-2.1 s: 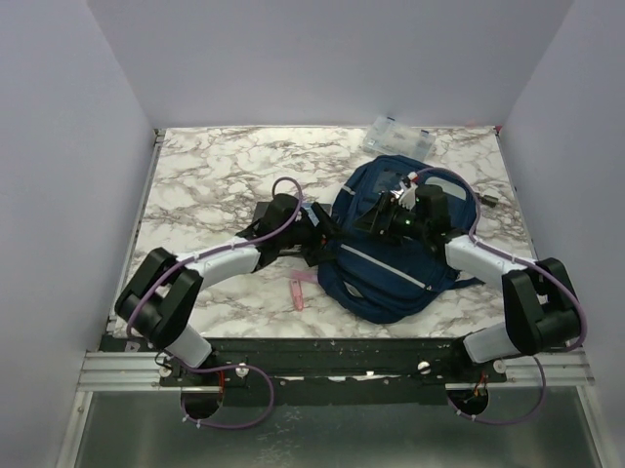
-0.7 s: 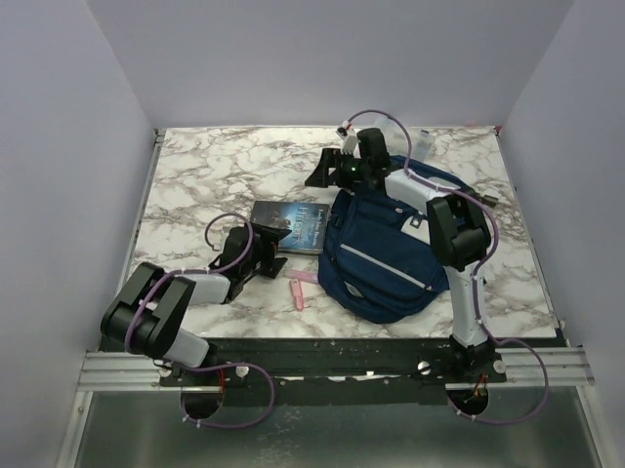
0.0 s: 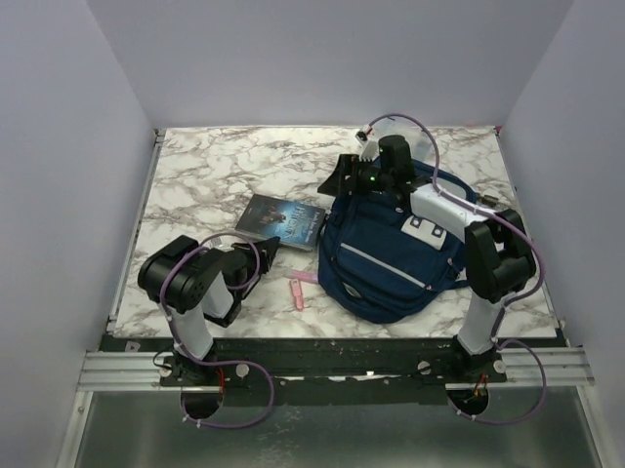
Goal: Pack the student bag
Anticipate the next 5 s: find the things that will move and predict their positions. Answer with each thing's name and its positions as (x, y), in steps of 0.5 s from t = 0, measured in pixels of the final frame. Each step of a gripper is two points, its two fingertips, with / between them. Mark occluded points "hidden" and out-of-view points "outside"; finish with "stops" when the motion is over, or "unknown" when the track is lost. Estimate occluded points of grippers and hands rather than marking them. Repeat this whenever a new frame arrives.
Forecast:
dark blue book: (280, 221) (280, 218) (275, 231) (276, 233) (278, 232) (280, 232) (281, 233) (282, 233) (281, 232) (284, 232) (306, 233)
robot's left gripper: (278, 238)/(278, 238) (273, 214)/(273, 214) (263, 255)/(273, 232) (270, 261)/(282, 235) (279, 257)/(289, 231) (294, 255)/(306, 229) (300, 252)/(312, 227) (269, 260)/(280, 233) (276, 256)/(286, 229) (284, 257)/(296, 230) (312, 247)/(327, 222)
robot's right gripper: (318, 190)/(336, 189) (338, 208)/(357, 206) (319, 207)/(337, 205) (289, 207)/(309, 204) (289, 216)/(306, 214) (294, 212)/(309, 210) (304, 217)/(322, 213) (288, 213)/(306, 209) (293, 218)/(305, 216) (288, 210)/(299, 208) (312, 215)/(325, 215)

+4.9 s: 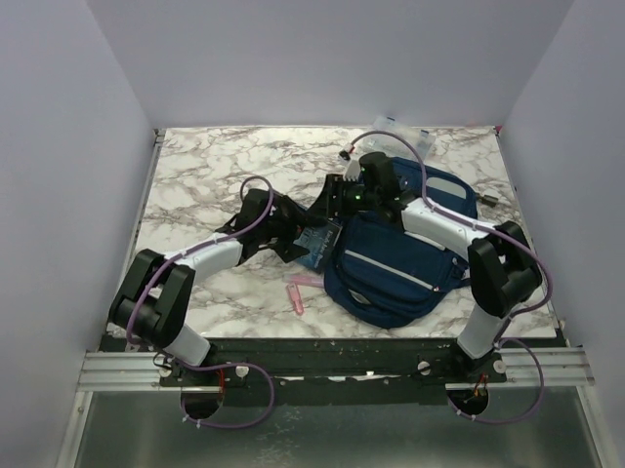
navy blue backpack: (397, 242) (405, 243) (410, 243) stops
dark blue book: (302, 234) (324, 229) (331, 231) (333, 234) (327, 239) (319, 245) (311, 233) (303, 218) (280, 223) (273, 223) (267, 231)
light purple highlighter: (305, 280) (308, 281) (308, 281) (308, 282) (305, 287) (296, 293) stops
robot's left gripper: (308, 248)/(322, 222) (324, 250)/(340, 226) (328, 251)/(343, 228) (333, 249)/(346, 228) (334, 248)/(347, 228) (297, 240)/(310, 225) (281, 260)/(285, 239) (275, 259)/(275, 235) (281, 247)/(282, 228) (272, 240)/(273, 236) (263, 249)/(266, 245)
robot's right gripper: (306, 215)/(319, 215) (333, 221)/(347, 223) (342, 225)/(357, 229) (344, 234)/(360, 235) (348, 253)/(348, 253) (343, 254)/(344, 255) (335, 235)/(335, 235) (325, 229)/(325, 230) (298, 240)/(298, 240) (298, 235)/(298, 238) (335, 230)/(363, 231)

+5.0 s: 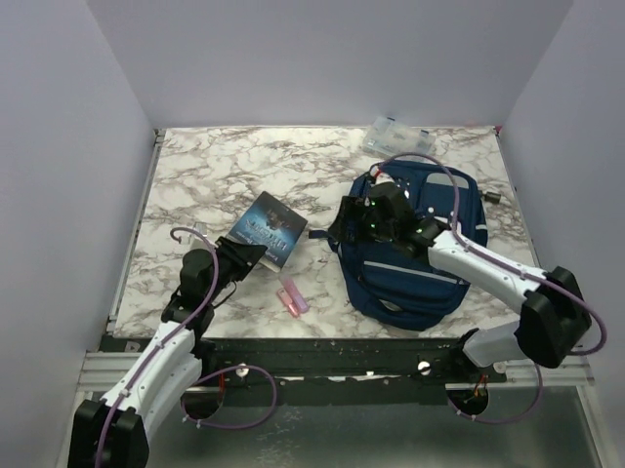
navy blue backpack: (413, 244) (409, 243) (399, 234) (381, 218) (369, 216) (367, 216) (367, 216) (370, 216) stops
dark blue book: (267, 231) (290, 230) (297, 243) (285, 239) (243, 228) (221, 231) (237, 251) (251, 241) (266, 228) (303, 225) (353, 212)
robot's left gripper: (262, 249)/(265, 245) (275, 248)/(278, 245) (281, 259)/(283, 256) (278, 255)/(280, 252) (233, 252)/(237, 249) (212, 258)/(218, 255) (220, 260)/(225, 258) (225, 259)/(230, 256) (242, 234)/(245, 231) (275, 230)/(277, 226) (339, 215)/(341, 211)
robot's right gripper: (333, 230)/(361, 231) (436, 232)/(461, 254) (417, 243)/(434, 262) (375, 231)/(399, 235) (340, 265)/(362, 255) (302, 257)/(313, 250) (307, 255)/(308, 255) (318, 243)/(318, 243) (341, 201)/(341, 201) (352, 184)/(352, 184) (353, 189)/(353, 189)

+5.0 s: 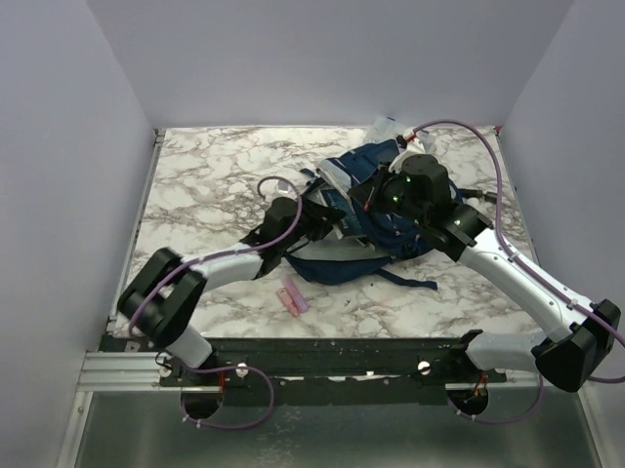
dark blue book: (353, 212) (371, 216) (373, 218) (373, 218) hidden hidden hidden hidden hidden hidden hidden
robot's left gripper: (340, 215)/(342, 211) (363, 217)/(369, 207) (347, 235)/(361, 216) (341, 242)/(350, 232) (371, 227)/(375, 224) (340, 259)/(355, 253) (328, 238)/(341, 221) (333, 227)/(333, 227) (316, 208)/(316, 208) (305, 202)/(305, 202) (301, 199)/(301, 199)
robot's right gripper: (353, 189)/(353, 189) (360, 194)/(360, 194) (363, 194)/(363, 194) (363, 197)/(363, 197) (363, 203)/(363, 203) (360, 212)/(360, 212) (350, 243)/(350, 243) (349, 251)/(356, 250) (388, 245)/(409, 251) (393, 254)/(415, 263) (380, 266)/(398, 271)

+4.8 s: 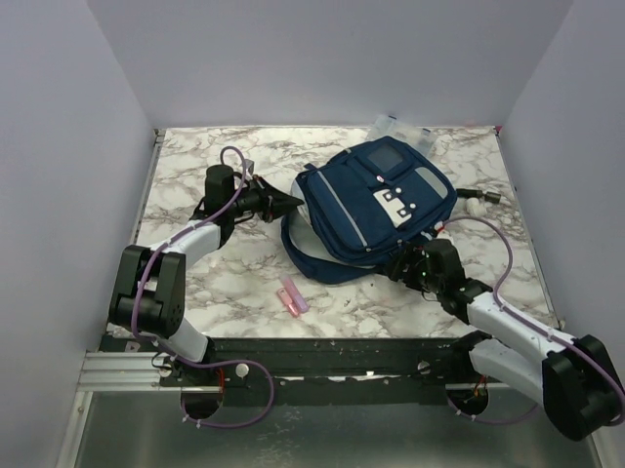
robot's left gripper: (301, 200)/(301, 200) (301, 198)/(301, 198) (302, 199)/(302, 199) (299, 199)/(301, 192) (286, 245)/(294, 242) (339, 277)/(352, 286) (352, 273)/(362, 268) (366, 281)/(372, 271) (359, 276)/(368, 264) (369, 272)/(372, 268) (375, 269)/(376, 266)
robot's right gripper: (386, 268)/(405, 275) (380, 265)/(392, 268) (381, 264)/(383, 264) (371, 269)/(371, 269) (372, 276)/(372, 276) (366, 276)/(366, 276) (367, 274)/(367, 274) (366, 278)/(366, 278) (367, 278)/(367, 278) (366, 277)/(367, 277) (365, 272)/(373, 275)

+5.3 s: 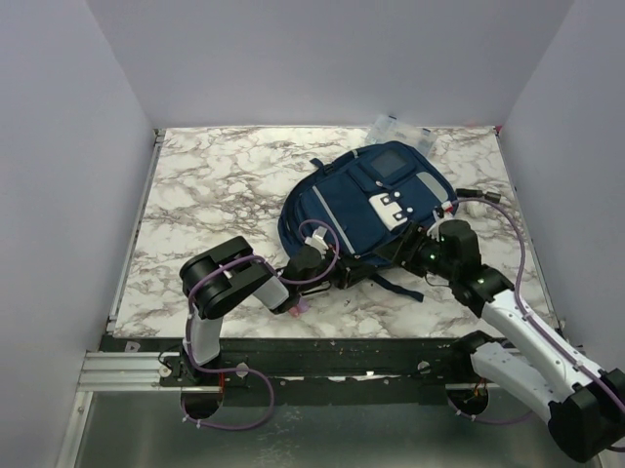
navy blue backpack: (366, 210) (367, 210) (369, 210) (368, 207) (369, 208) (369, 217) (369, 218) (368, 219) (368, 222) stops
robot's left gripper: (375, 269)/(376, 268) (375, 274)/(375, 273) (375, 274)/(375, 273) (362, 264)/(362, 265) (370, 273)/(370, 273) (383, 291)/(383, 291) (377, 283)/(377, 283) (369, 272)/(369, 272) (378, 294)/(378, 294) (380, 299)/(382, 300) (379, 303)/(379, 303)
robot's right gripper: (377, 250)/(393, 258) (380, 262)/(395, 275) (393, 257)/(393, 257) (392, 247)/(392, 247) (393, 244)/(403, 248) (395, 253)/(406, 265) (408, 257)/(409, 257) (396, 239)/(405, 245) (382, 262)/(397, 272) (390, 268)/(407, 280) (390, 281)/(404, 293)

